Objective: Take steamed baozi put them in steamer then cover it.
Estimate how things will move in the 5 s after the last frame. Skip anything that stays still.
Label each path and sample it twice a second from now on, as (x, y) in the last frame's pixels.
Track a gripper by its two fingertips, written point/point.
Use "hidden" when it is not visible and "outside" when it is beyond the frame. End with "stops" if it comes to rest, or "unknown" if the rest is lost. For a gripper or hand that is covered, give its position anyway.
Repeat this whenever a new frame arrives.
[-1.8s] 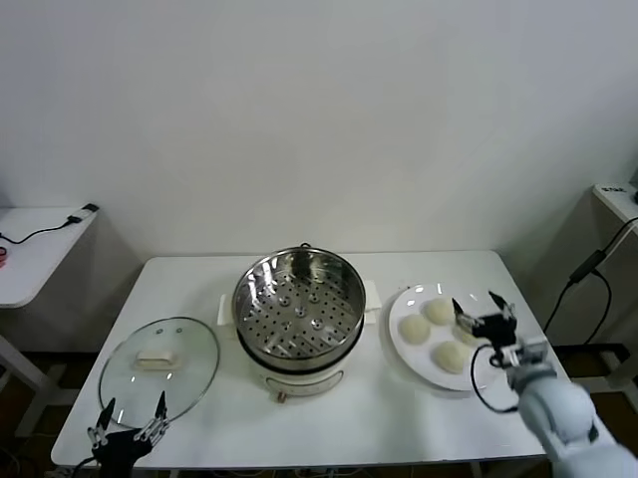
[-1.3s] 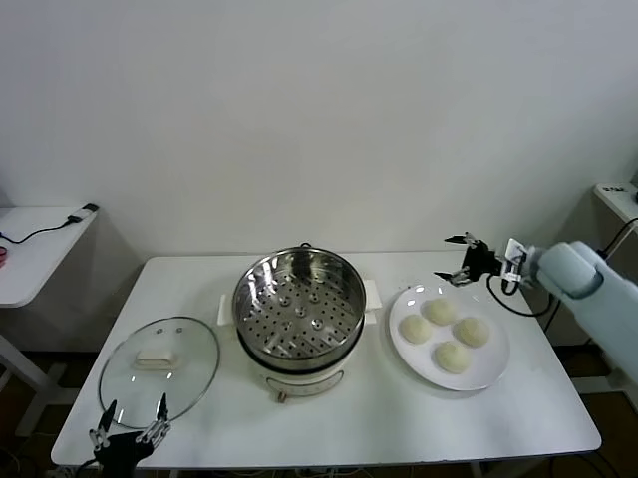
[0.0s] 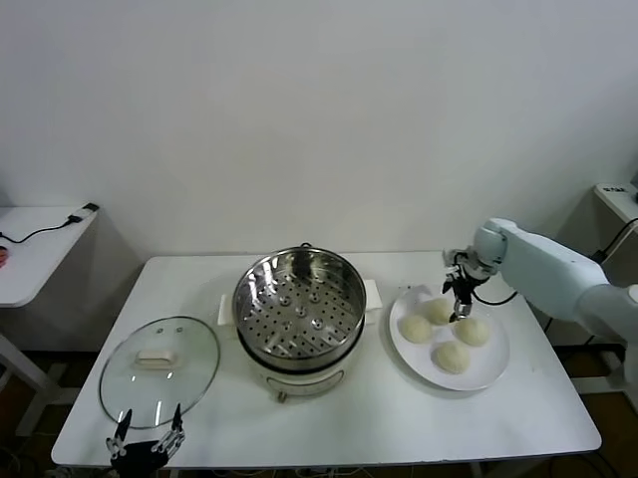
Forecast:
white baozi: (441, 312) (439, 312) (380, 277) (328, 254) (305, 274) (299, 282) stops
white baozi: (415, 329) (415, 329) (415, 329) (415, 329) (415, 329) (415, 329) (415, 329) (415, 329) (415, 329) (415, 329) (387, 306)
robot's right gripper: (444, 292)/(448, 321) (441, 296)/(445, 318) (399, 233)/(408, 255) (308, 250)/(334, 264) (290, 270)/(317, 275) (282, 275)/(313, 280) (326, 231)/(359, 249) (405, 265)/(420, 297) (423, 302)/(431, 335) (422, 309)/(426, 341) (417, 313)/(419, 334)

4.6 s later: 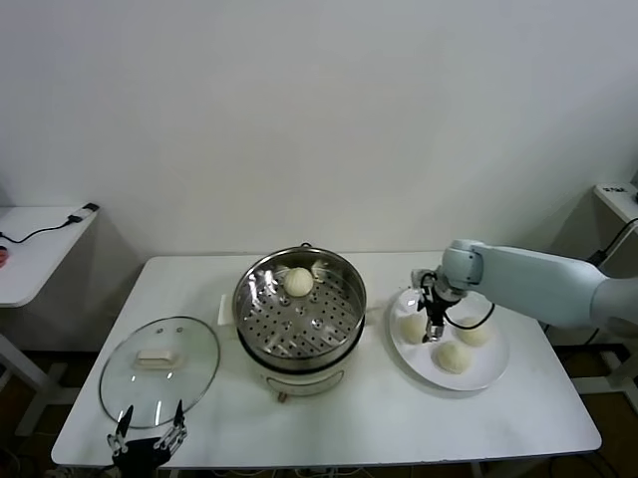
white baozi: (415, 329) (379, 301) (344, 272) (301, 260) (271, 298) (266, 311) stops
white baozi: (453, 356) (453, 356) (453, 356) (453, 356) (453, 356) (453, 356) (453, 356) (453, 356) (451, 356) (450, 356) (446, 337)
robot's left gripper: (133, 406)/(179, 400) (135, 405)/(181, 399) (138, 401)/(184, 397) (138, 397)/(185, 393) (136, 396)/(183, 392) (136, 397)/(183, 392) (134, 393)/(181, 389) (127, 399)/(175, 394) (128, 402)/(176, 397) stops
robot's right gripper: (421, 310)/(425, 342) (416, 312)/(418, 332) (393, 241)/(395, 262) (303, 254)/(306, 280) (277, 285)/(279, 314) (274, 286)/(277, 322) (373, 257)/(382, 292) (447, 305)/(459, 340) (449, 332)/(458, 366) (451, 338)/(458, 369) (441, 317)/(449, 342)

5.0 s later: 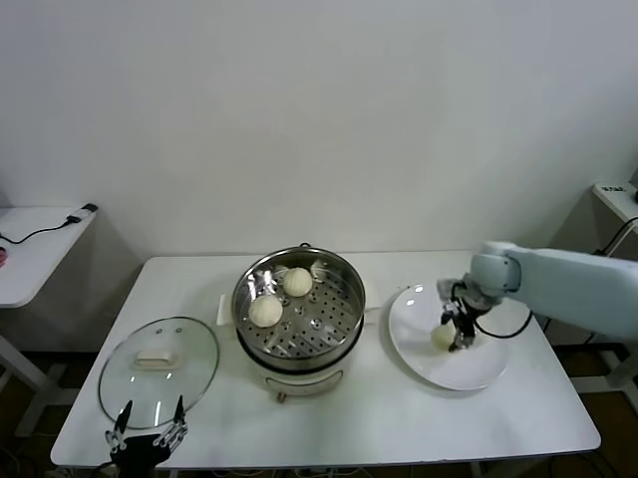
white baozi: (446, 337) (363, 262) (309, 310) (296, 342) stops
white baozi: (473, 332) (473, 332) (473, 332) (473, 332) (473, 332) (473, 332) (473, 332) (472, 332) (470, 329) (447, 305) (365, 261)
robot's right gripper: (441, 317)/(449, 342) (348, 251)/(370, 274) (294, 306)/(325, 315) (282, 336)/(313, 339) (280, 319)/(321, 326) (395, 251)/(424, 277) (466, 285)/(481, 317) (472, 307)/(481, 338) (473, 315)/(480, 342) (455, 290)/(461, 317) (358, 240)/(364, 271)

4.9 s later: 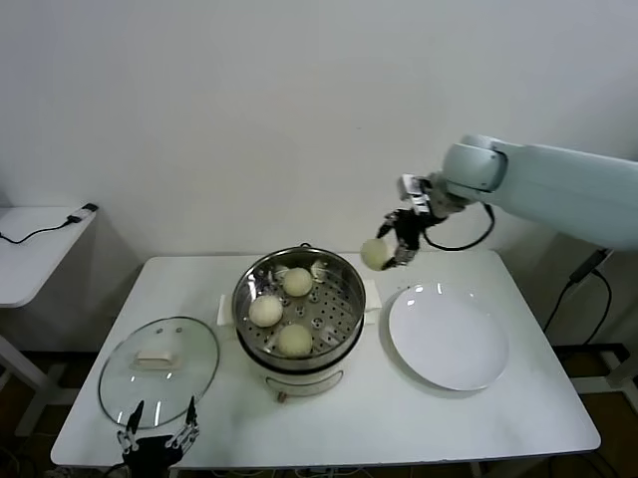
white baozi: (376, 254) (323, 291) (329, 299) (336, 308) stops
robot's left gripper: (143, 402)/(191, 397) (138, 401)/(187, 396) (140, 402)/(188, 397) (140, 400)/(188, 396) (135, 390)/(184, 386) (131, 366)/(181, 365) (131, 358)/(180, 361) (107, 354)/(152, 367) (132, 355)/(154, 372) (138, 345)/(150, 363) (143, 337)/(151, 352)
robot's right gripper: (378, 239)/(383, 269) (328, 275)/(334, 307) (340, 291)/(347, 321) (334, 271)/(340, 306) (330, 188)/(318, 222) (409, 179)/(379, 200) (463, 263)/(428, 272) (478, 366)/(442, 368) (485, 372)/(447, 371) (497, 379)/(457, 376) (497, 386)/(457, 382)

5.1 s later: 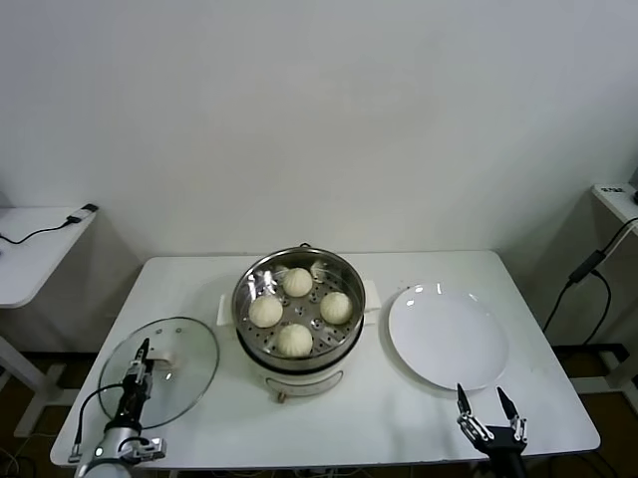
glass lid with white handle: (159, 372) (148, 369) (158, 321) (181, 280) (263, 285) (301, 296) (299, 302) stops
robot's left gripper: (145, 339)/(152, 351) (141, 343)/(142, 345) (110, 288)/(112, 290) (150, 247)/(152, 249) (238, 250)/(239, 252) (282, 258)/(283, 261) (289, 267)/(290, 269) (288, 267)/(289, 269) (292, 267)/(293, 274) (277, 266)/(285, 291) (198, 253)/(233, 277)
robot's right gripper: (496, 387)/(457, 384) (498, 385)/(458, 381) (509, 375)/(467, 371) (517, 368)/(473, 365) (522, 365)/(478, 362) (528, 371)/(483, 367) (531, 373)/(486, 369) (529, 376)/(484, 371) (526, 379)/(481, 375) (516, 379)/(472, 376) (509, 370)/(466, 368)

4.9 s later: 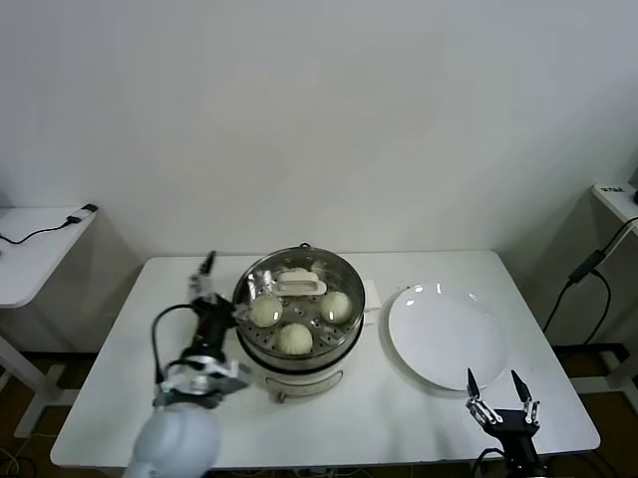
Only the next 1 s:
robot's left gripper: (227, 256)/(255, 283) (130, 300)/(177, 309) (112, 351)/(158, 349)
robot's right gripper: (511, 372)/(468, 369) (500, 367)/(459, 368) (493, 368)/(452, 371)

